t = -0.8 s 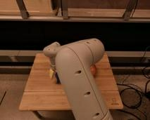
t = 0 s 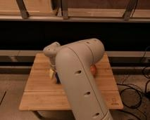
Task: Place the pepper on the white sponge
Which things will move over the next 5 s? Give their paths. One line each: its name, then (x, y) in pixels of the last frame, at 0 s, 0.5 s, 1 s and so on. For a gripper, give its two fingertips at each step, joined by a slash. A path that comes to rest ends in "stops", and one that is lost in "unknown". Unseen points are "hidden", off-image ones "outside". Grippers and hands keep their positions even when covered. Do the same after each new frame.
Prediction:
dark red pepper: hidden hidden hidden hidden hidden hidden hidden (73, 84) (72, 85) (71, 85) (66, 82)
robot's right gripper: (53, 79)/(64, 70) (53, 79)/(64, 70) (53, 79)/(64, 70) (52, 81)/(62, 72) (52, 86)/(63, 75) (57, 88)/(68, 77) (59, 90)/(70, 80) (62, 90)/(73, 81) (64, 89)/(73, 81) (67, 86)/(69, 84) (64, 80)/(65, 79)

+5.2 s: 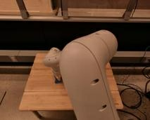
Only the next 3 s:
robot's right gripper: (62, 77)/(62, 76) (59, 73)/(59, 73) (56, 76)/(57, 74) stops

